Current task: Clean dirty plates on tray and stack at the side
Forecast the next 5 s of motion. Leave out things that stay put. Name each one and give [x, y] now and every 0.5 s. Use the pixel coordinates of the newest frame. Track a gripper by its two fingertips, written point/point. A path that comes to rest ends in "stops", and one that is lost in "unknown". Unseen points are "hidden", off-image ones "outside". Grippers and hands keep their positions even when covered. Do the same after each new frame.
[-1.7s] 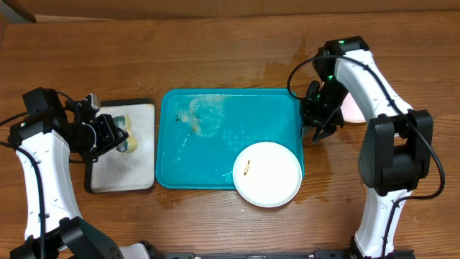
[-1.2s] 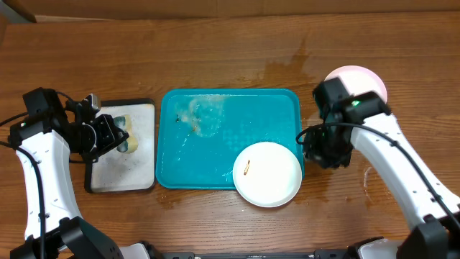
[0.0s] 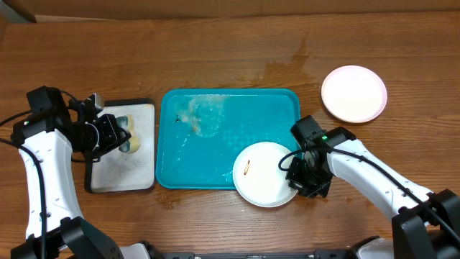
white plate: [267, 174] [266, 175] [258, 146] [254, 126] [251, 136] [248, 143] [247, 144] [245, 137] [249, 135] [252, 138] [252, 139]
robot's right gripper: [293, 190]/[299, 194] [295, 191]/[299, 193] [288, 172]/[288, 172] [284, 138]/[284, 138] [271, 142]/[285, 146] [273, 133]/[283, 132] [278, 149]/[285, 151] [279, 145]/[279, 145] [282, 123]/[286, 122] [279, 143]/[294, 144] [276, 140]/[285, 143]

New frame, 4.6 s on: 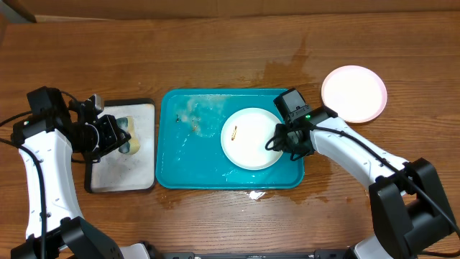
white plate: [252, 139] [253, 139] [254, 139] [254, 139] [254, 139] [254, 138] [254, 135] [255, 132] [256, 130] [259, 128] [261, 126]
yellow-green sponge: [129, 135] [131, 132] [160, 121] [223, 118] [239, 134] [237, 136] [238, 135] [240, 131] [242, 125] [246, 116] [250, 107]
robot's left gripper: [128, 137]/[128, 137] [126, 135]/[126, 135] [161, 118]/[161, 118] [228, 120]/[228, 120] [240, 135]/[241, 135] [240, 138]/[240, 138] [240, 136]/[240, 136] [240, 126]/[240, 126] [241, 122]/[241, 122] [244, 116]/[244, 116] [249, 105]/[249, 105]
robot's right gripper: [279, 144]/[294, 146] [278, 142]/[284, 144] [280, 146]/[280, 146] stops

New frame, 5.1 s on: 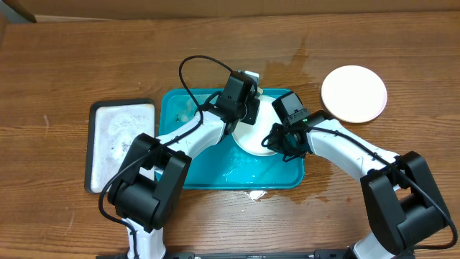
white plate: [261, 126] [261, 126] [261, 126] [255, 137] [254, 145] stops
yellow-green sponge: [251, 105] [250, 98] [249, 96] [247, 111] [244, 131] [242, 143] [241, 143] [241, 138] [243, 127] [247, 108] [241, 104]
robot's left gripper: [249, 103]/[250, 103] [249, 84]/[249, 84] [245, 96]/[245, 96] [240, 111]/[240, 111] [241, 138]/[241, 138] [243, 145]/[243, 145] [240, 141]/[240, 141] [238, 135]/[238, 135] [242, 124]/[242, 124] [247, 92]/[247, 92] [236, 91]/[236, 91]
robot's right gripper: [278, 146]/[278, 147] [279, 128]/[297, 134] [282, 140]/[294, 146] [287, 149]/[287, 149] [287, 150]/[287, 150] [286, 149]/[286, 149] stops

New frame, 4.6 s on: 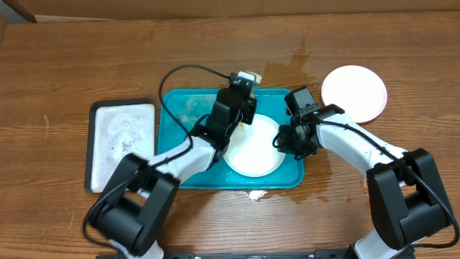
yellow-green sponge: [247, 104] [240, 104] [251, 124] [249, 131] [246, 135] [234, 124] [221, 112] [200, 106] [139, 134] [130, 166] [131, 165]
robot's left gripper: [248, 87]/[248, 87] [236, 99]/[236, 99] [248, 123]/[248, 123] [249, 132]/[249, 132] [247, 138]/[247, 138] [241, 126]/[242, 126] [237, 117]/[237, 117] [202, 94]/[202, 94] [134, 133]/[137, 133] [119, 161]/[151, 149] [129, 160]/[144, 155]
robot's right gripper: [285, 149]/[285, 149] [283, 148]/[283, 148] [282, 149]/[283, 149] [282, 148]/[283, 148] [282, 148]/[282, 148] [282, 148]/[282, 148] [282, 147]/[282, 147] [278, 148]/[286, 149] [274, 148]/[289, 150] stops

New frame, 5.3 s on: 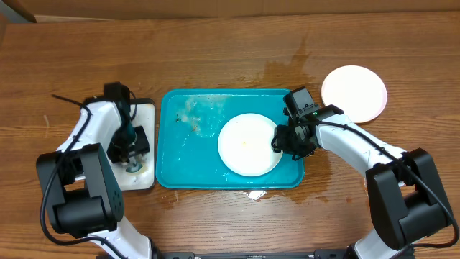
yellow-green sponge: [135, 164] [134, 161] [132, 157] [125, 148] [118, 140] [119, 140] [203, 119] [239, 130] [246, 142] [231, 138] [228, 137]
robot's left gripper: [123, 159]/[141, 153] [121, 157]/[142, 149] [117, 152]/[139, 144] [128, 157]/[134, 154] [117, 135]/[117, 135] [114, 136]/[114, 135] [205, 113]/[205, 113] [263, 132]/[263, 132] [249, 139]/[249, 139] [229, 131]/[230, 132] [232, 129]/[232, 129]

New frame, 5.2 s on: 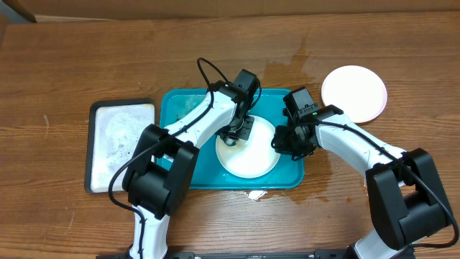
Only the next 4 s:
white plate: [248, 147] [245, 146] [244, 145] [242, 144] [240, 139] [247, 122] [233, 109] [208, 84] [209, 73]
yellow-green sponge: [231, 138] [222, 131] [202, 108] [129, 94] [106, 103] [106, 103] [106, 104] [106, 104] [100, 107]
robot's left gripper: [235, 135]/[236, 136] [221, 127]/[221, 127] [209, 98]/[212, 98] [124, 96]/[124, 96] [109, 101]/[109, 101] [109, 102]/[109, 102] [109, 102]/[109, 102] [109, 102]/[110, 102] [101, 105]/[102, 105]
robot's right gripper: [279, 149]/[280, 150] [272, 148]/[286, 150] [270, 152]/[287, 156] [273, 153]/[273, 153] [270, 147]/[270, 147] [279, 130]/[279, 130] [265, 108]/[265, 108] [243, 81]/[243, 81] [233, 74]/[233, 74]

